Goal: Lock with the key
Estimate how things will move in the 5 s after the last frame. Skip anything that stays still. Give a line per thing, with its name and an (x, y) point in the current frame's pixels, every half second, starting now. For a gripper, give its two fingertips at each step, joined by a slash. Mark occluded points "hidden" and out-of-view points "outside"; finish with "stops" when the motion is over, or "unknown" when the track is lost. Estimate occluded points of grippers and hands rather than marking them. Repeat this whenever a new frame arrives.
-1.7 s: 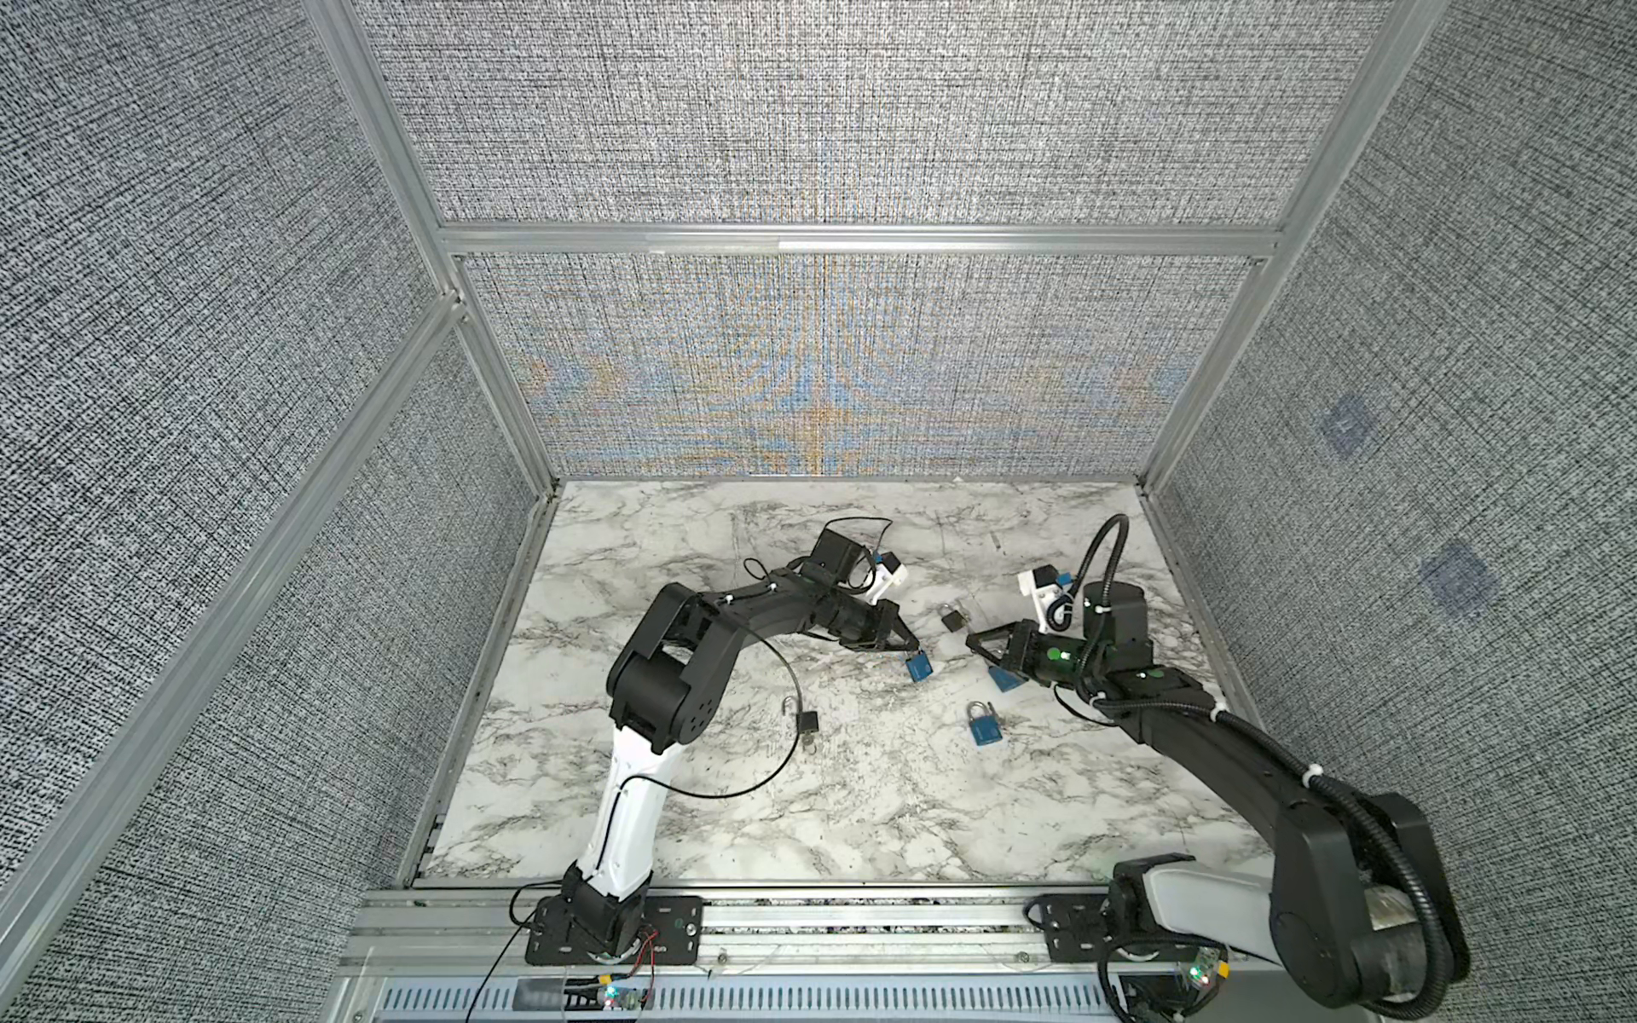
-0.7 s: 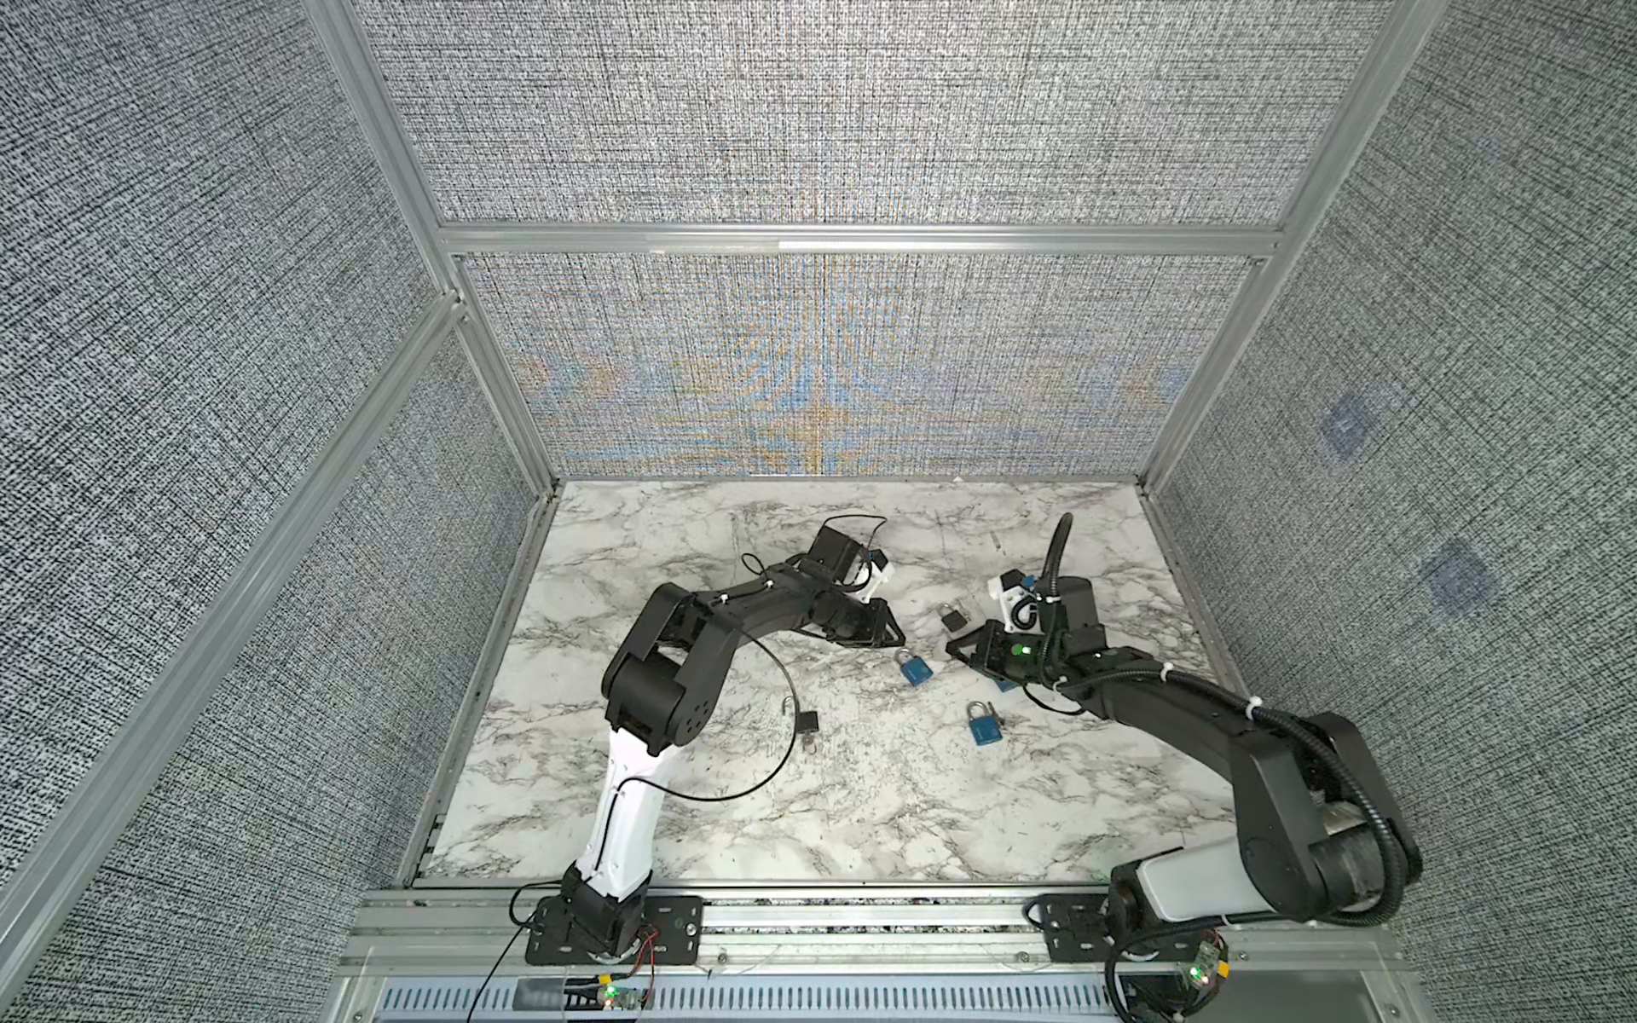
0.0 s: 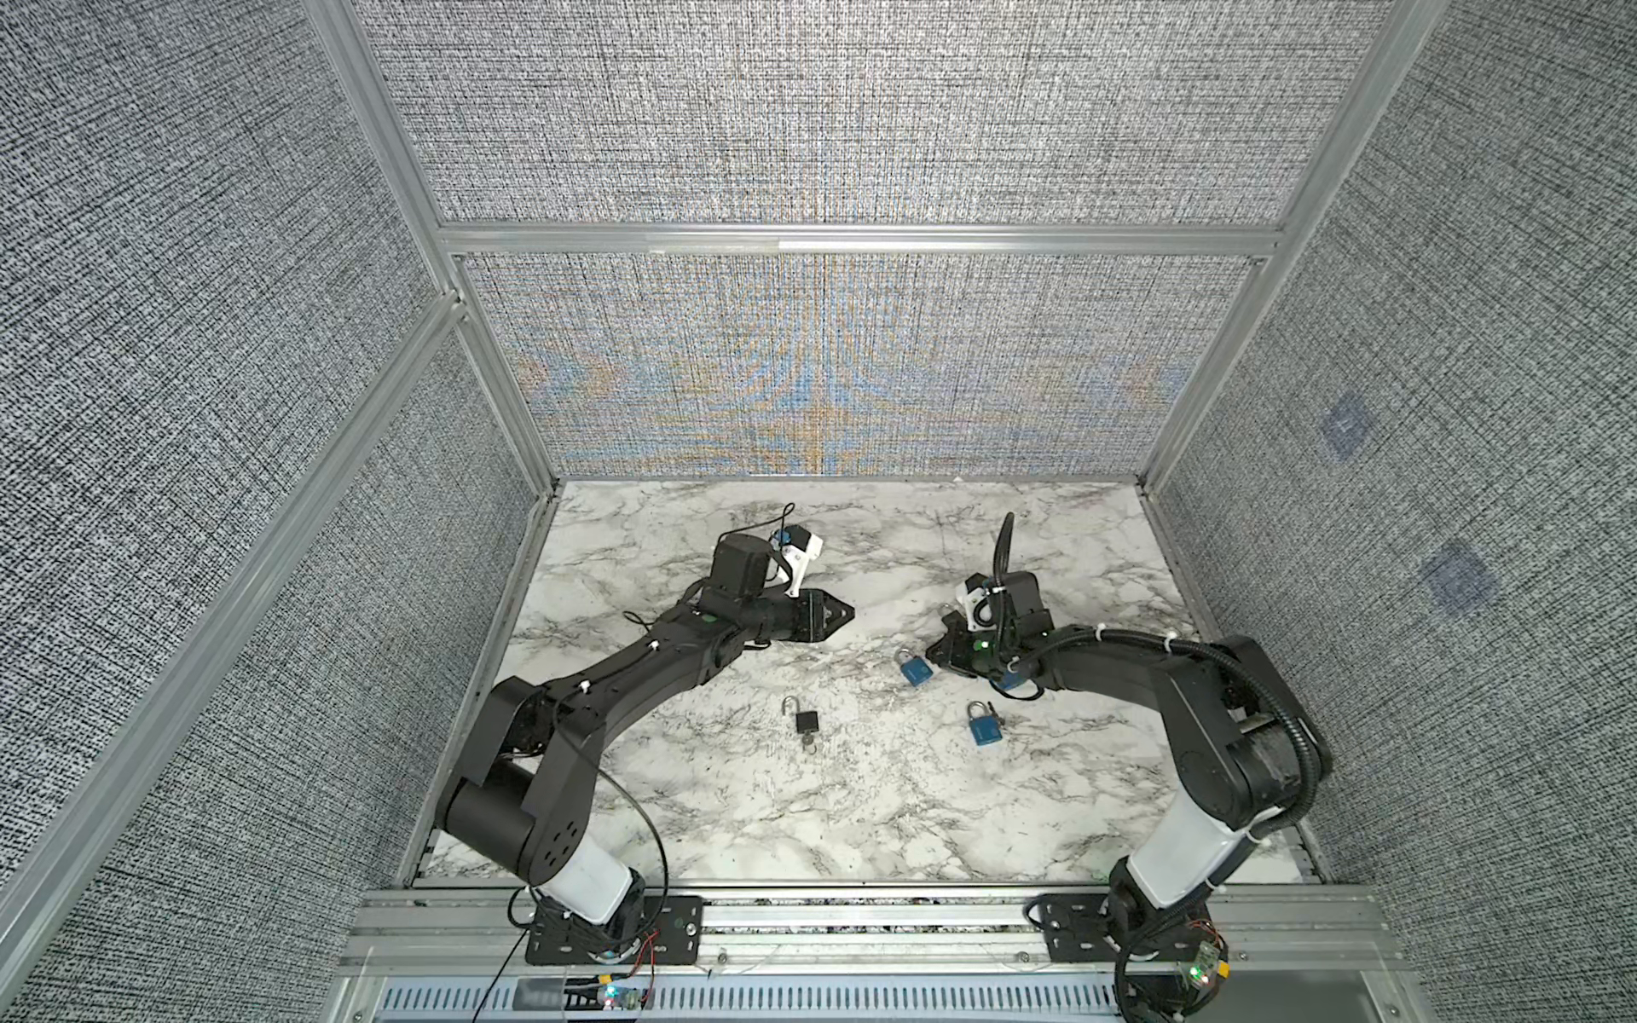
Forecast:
robot's left gripper: (843, 613)/(853, 613) (839, 613)/(849, 614) (838, 612)/(848, 612) (792, 614)/(803, 613) (743, 640)/(756, 637) (726, 644)/(743, 640) stops
robot's right gripper: (928, 654)/(929, 654) (929, 661)/(932, 662) (928, 658)/(936, 660) (906, 658)/(921, 659) (804, 700)/(836, 693) (789, 713)/(820, 707) (800, 719)/(821, 715) (805, 720)/(826, 715) (806, 723)/(831, 717) (807, 722)/(827, 716) (820, 708)/(836, 705)

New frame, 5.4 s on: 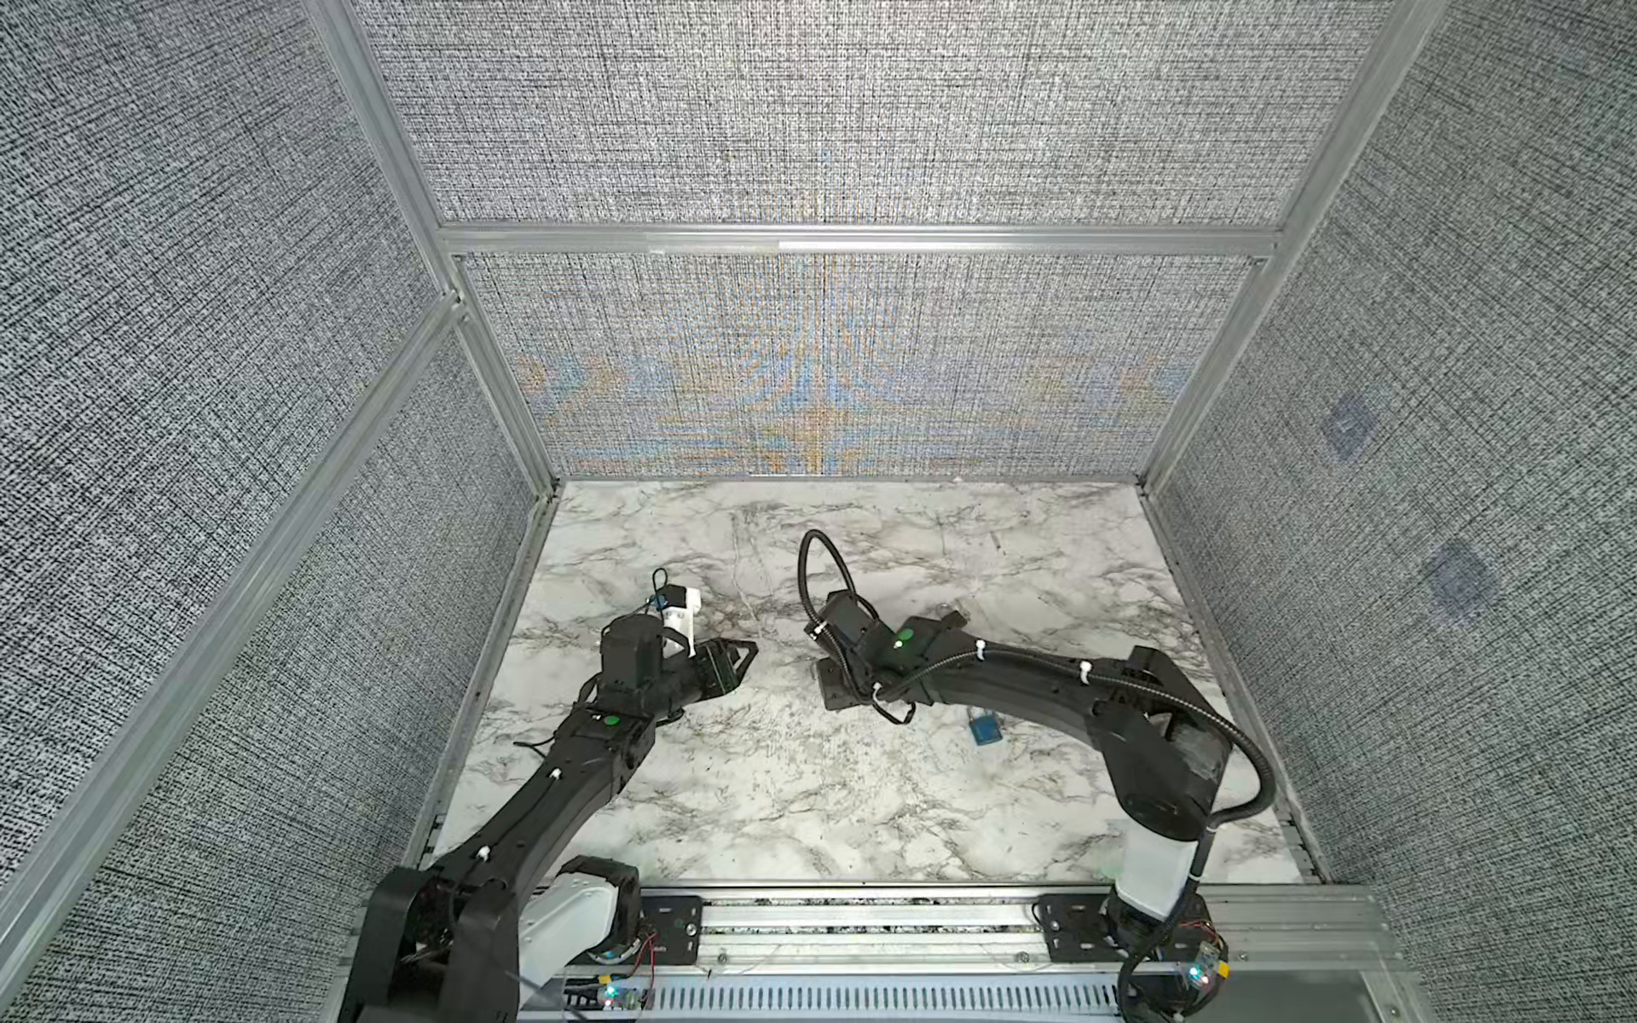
robot's left gripper: (739, 652)/(755, 647) (798, 636)/(811, 635) (816, 637)/(829, 636) (825, 635)/(831, 634) (832, 634)/(832, 634) (829, 630)/(834, 630) (834, 629)/(834, 629) (829, 634)/(830, 634) (823, 618)/(824, 618) stops
robot's right gripper: (832, 683)/(849, 679) (843, 659)/(859, 656) (842, 654)/(858, 651) (839, 652)/(855, 648) (839, 648)/(855, 645) (839, 650)/(854, 647) (840, 651)/(855, 648) (847, 648)/(876, 645) (814, 660)/(840, 654) (820, 641)/(830, 639) (825, 637)/(828, 636)

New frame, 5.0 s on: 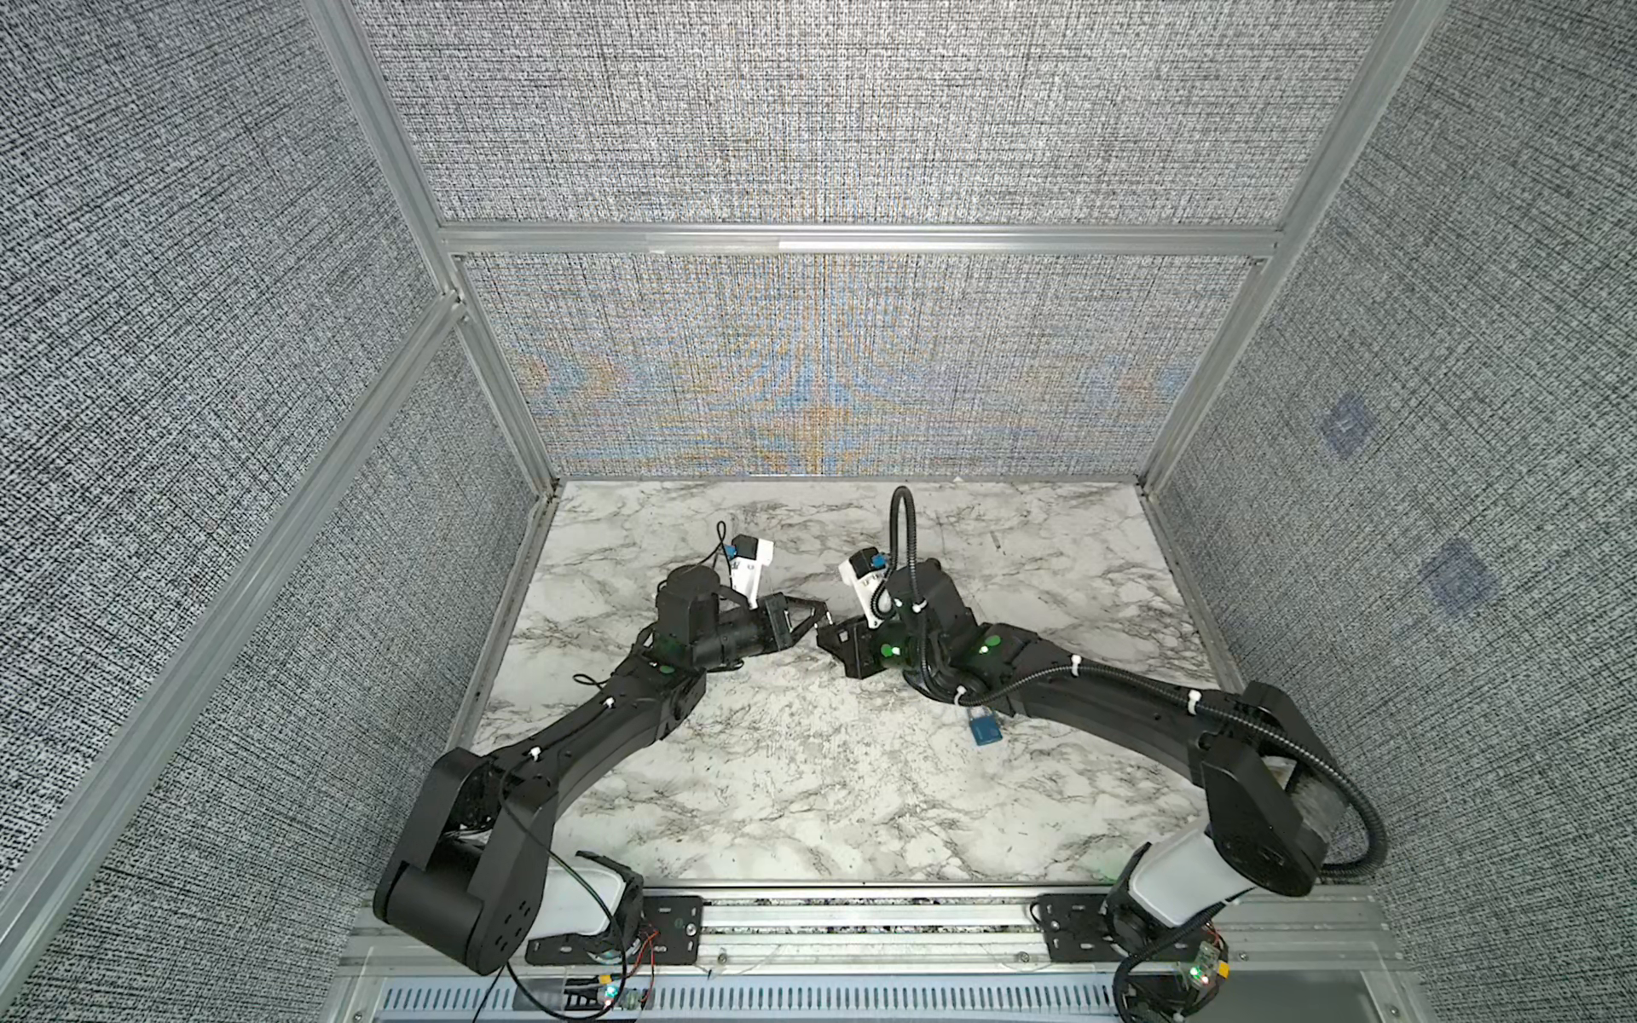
black padlock: (826, 632) (841, 636) (837, 647) (838, 653) stops
robot's left gripper: (822, 607)/(823, 607) (809, 599)/(820, 599) (820, 617)/(831, 620) (818, 622)/(828, 625) (820, 618)/(830, 622) (829, 631)/(835, 634) (835, 636)/(838, 638) stops
robot's right gripper: (825, 637)/(828, 636) (841, 648)/(843, 647) (838, 660)/(840, 660) stops

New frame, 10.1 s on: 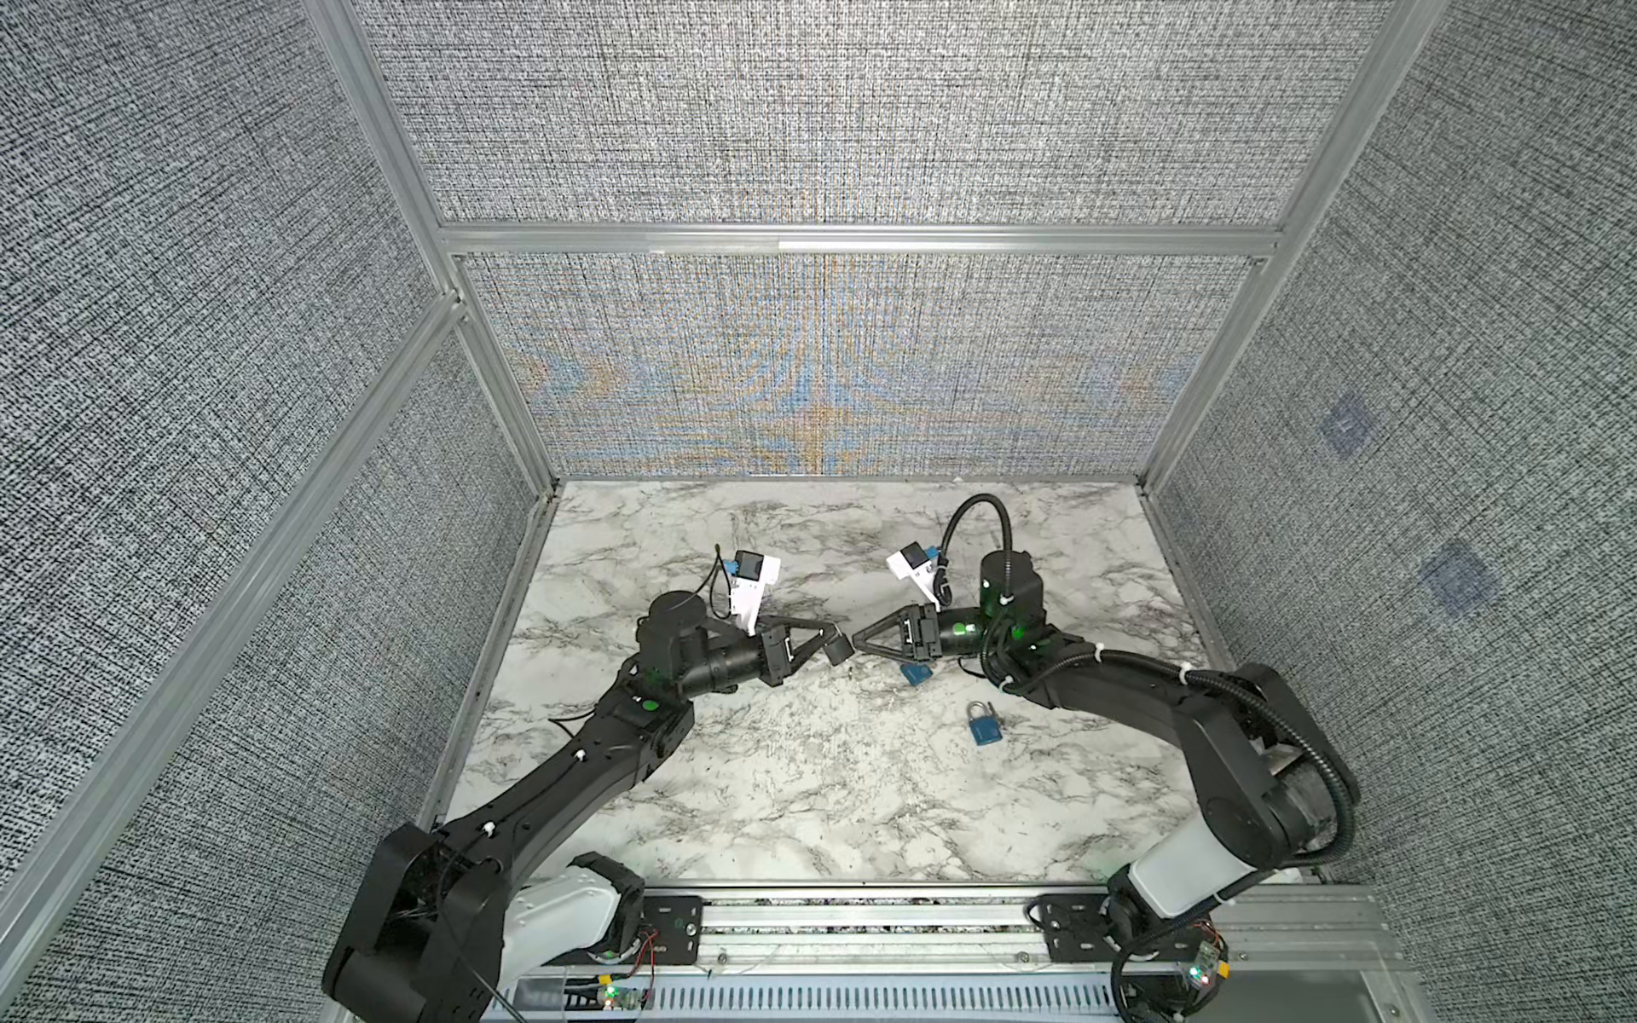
black padlock: (834, 647) (827, 633) (824, 630) (807, 613) (828, 668) (860, 723) (875, 733) stops
small silver key: (849, 665) (840, 653) (839, 650) (841, 652) (886, 639) (922, 686) (924, 709) (912, 713) (896, 718) (885, 726) (888, 729)
robot's left gripper: (832, 628)/(833, 628) (823, 615)/(823, 615) (821, 611)/(821, 611) (799, 596)/(800, 596) (828, 655)/(829, 655) (867, 709)/(867, 708) (875, 720)/(875, 720) (872, 722)/(876, 721) (861, 715)/(868, 714) (844, 698)/(851, 698) (820, 677)/(829, 676)
robot's right gripper: (853, 640)/(854, 643) (840, 651)/(840, 652) (834, 650)/(834, 650) (844, 665)/(844, 665) (893, 646)/(894, 646) (926, 697)/(927, 697) (925, 718)/(926, 718) (914, 719)/(914, 719) (898, 721)/(899, 721) (884, 727)/(885, 727) (884, 730)/(890, 731)

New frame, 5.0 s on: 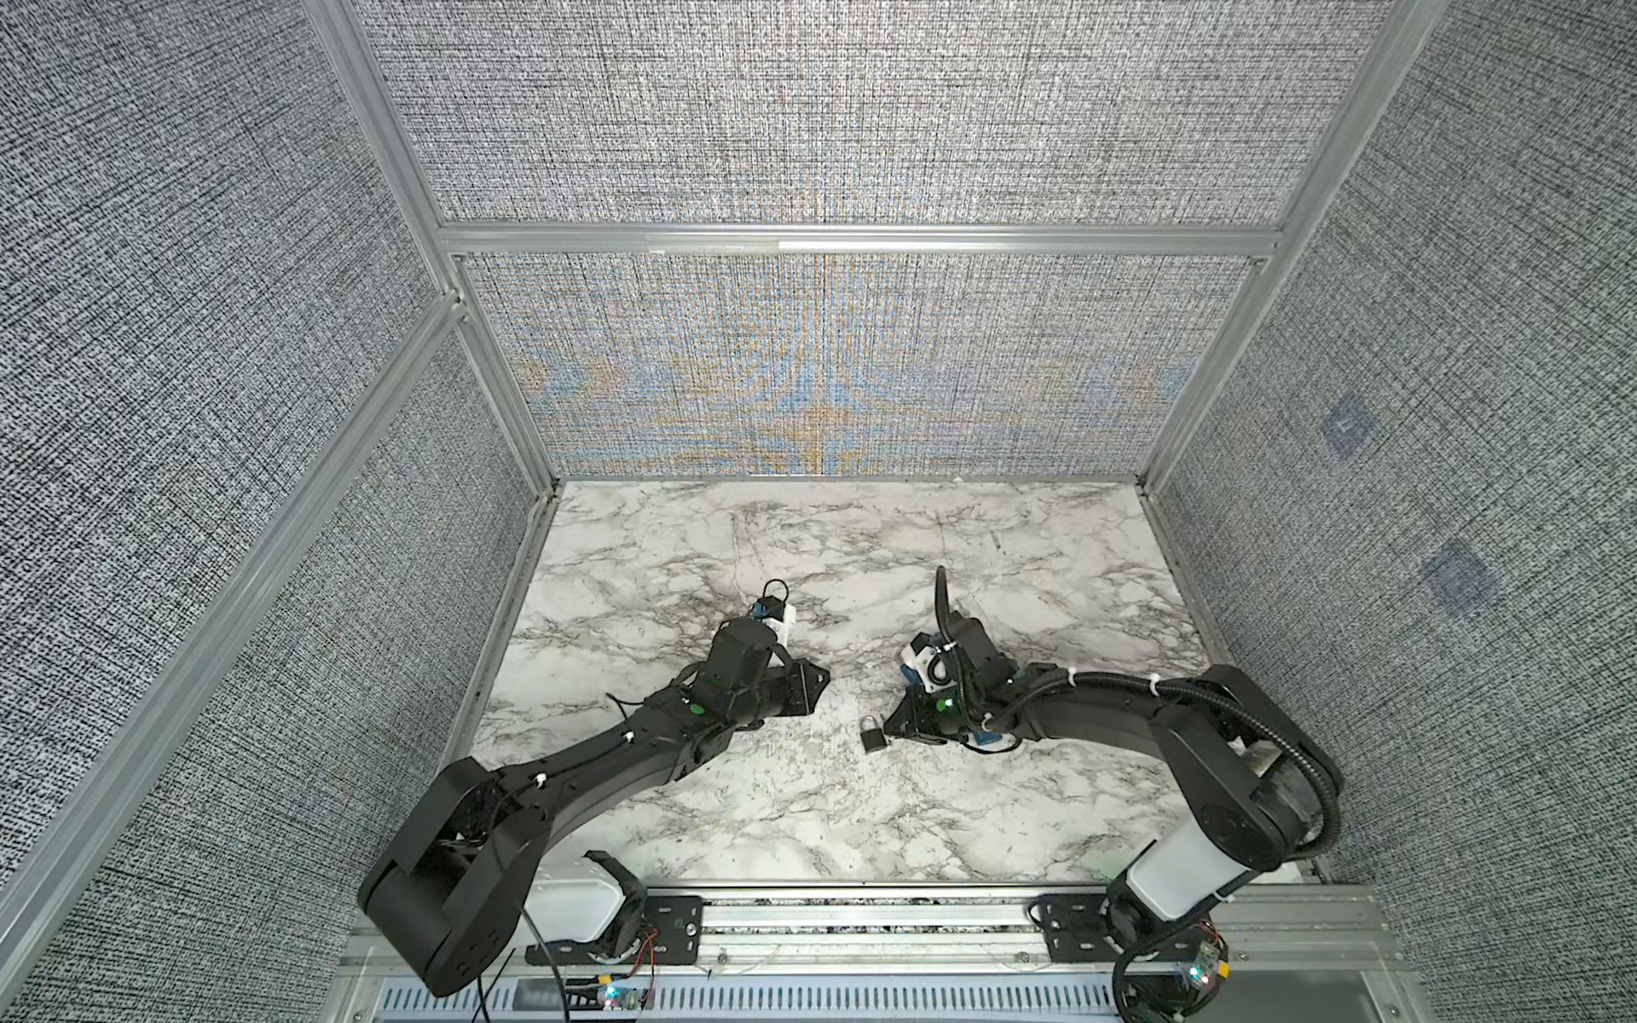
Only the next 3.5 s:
robot's left gripper: (820, 677)/(829, 676) (787, 656)/(801, 655) (706, 597)/(763, 587) (642, 578)/(708, 563) (597, 608)/(661, 594) (582, 629)/(647, 615) (588, 614)/(653, 605) (596, 622)/(659, 617)
robot's right gripper: (884, 730)/(890, 731) (889, 700)/(904, 701) (928, 589)/(982, 596) (1043, 572)/(1108, 593) (1103, 628)/(1170, 650) (1078, 611)/(1142, 628) stops

